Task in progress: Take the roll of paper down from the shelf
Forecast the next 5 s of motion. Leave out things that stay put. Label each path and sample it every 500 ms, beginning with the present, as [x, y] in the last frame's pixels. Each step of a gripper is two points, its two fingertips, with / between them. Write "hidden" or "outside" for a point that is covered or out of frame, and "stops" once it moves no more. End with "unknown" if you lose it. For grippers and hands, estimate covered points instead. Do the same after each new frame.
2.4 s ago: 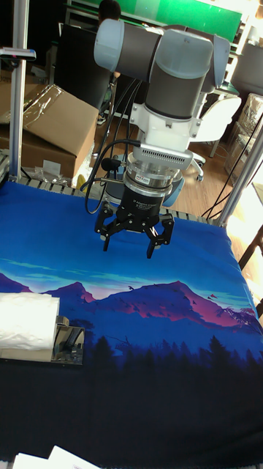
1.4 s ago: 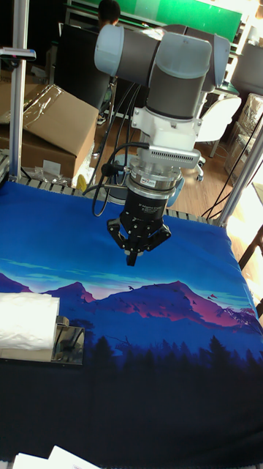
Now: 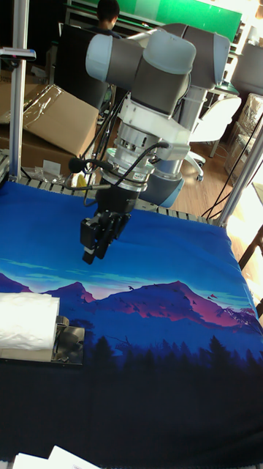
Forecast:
black two-finger gripper: [86, 262]/[89, 262] [91, 265]/[93, 263] [96, 267]/[97, 265] [98, 268]/[99, 266] [98, 267]/[98, 265] [97, 266]/[98, 264] [98, 265]/[98, 263] [100, 264]/[100, 262] [102, 264]/[103, 261] [87, 263]/[88, 261] [61, 263]/[62, 261]

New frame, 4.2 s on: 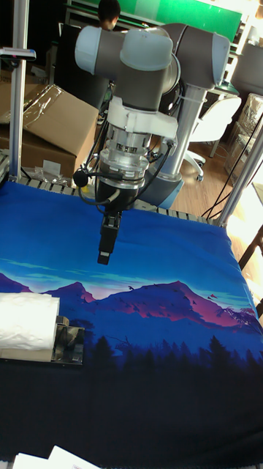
black two-finger gripper: [103, 263]/[103, 261] [77, 263]/[77, 261] [55, 266]/[55, 264] [39, 274]/[40, 272] [26, 279]/[27, 277] [23, 287]/[28, 278] [20, 294]/[28, 279] [18, 302]/[30, 281] [22, 308]/[33, 287] [26, 314]/[37, 292] [24, 319]/[34, 297]

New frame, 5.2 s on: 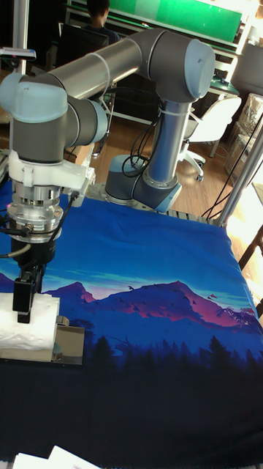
white paper roll: [26, 321] [26, 321] [26, 321] [26, 321] [27, 319] [29, 317] [38, 316] [46, 316] [49, 318] [51, 320] [48, 321]
shiny metal paper holder: [40, 340] [40, 340] [40, 340] [40, 340] [40, 339] [40, 336] stops
black two-finger gripper: [23, 321]/[33, 300] [27, 324]/[35, 302] [29, 326]/[37, 303] [30, 328]/[38, 306] [31, 327]/[39, 306] [34, 324]/[41, 306] [42, 324]/[50, 306] [52, 325]/[59, 306] [63, 328]/[71, 307] [72, 331]/[80, 308] [65, 330]/[75, 308]

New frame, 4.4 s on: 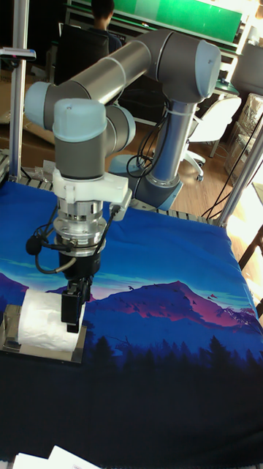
white paper roll: [51, 320] [48, 321] [45, 321] [44, 321] [44, 321] [45, 323] [45, 324] [49, 324] [55, 323] [60, 321] [79, 327]
black two-finger gripper: [73, 331]/[81, 308] [67, 330]/[76, 308] [60, 330]/[72, 307] [54, 327]/[67, 304] [49, 323]/[62, 300] [51, 327]/[63, 306] [53, 330]/[64, 311] [57, 332]/[67, 314] [63, 330]/[74, 312] [68, 328]/[79, 311] [87, 334]/[97, 316]

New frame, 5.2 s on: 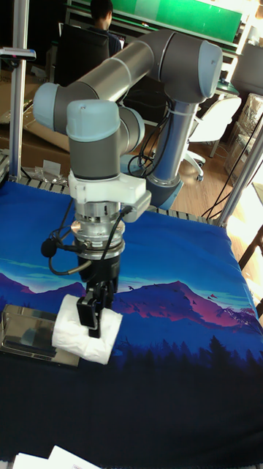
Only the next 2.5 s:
white paper roll: [87, 329] [101, 342] [115, 355] [120, 359] [119, 358] [119, 357]
black two-finger gripper: [95, 336]/[104, 319] [101, 340]/[113, 322] [108, 345]/[123, 324] [107, 338]/[120, 322] [101, 325]/[110, 316] [95, 312]/[99, 310]

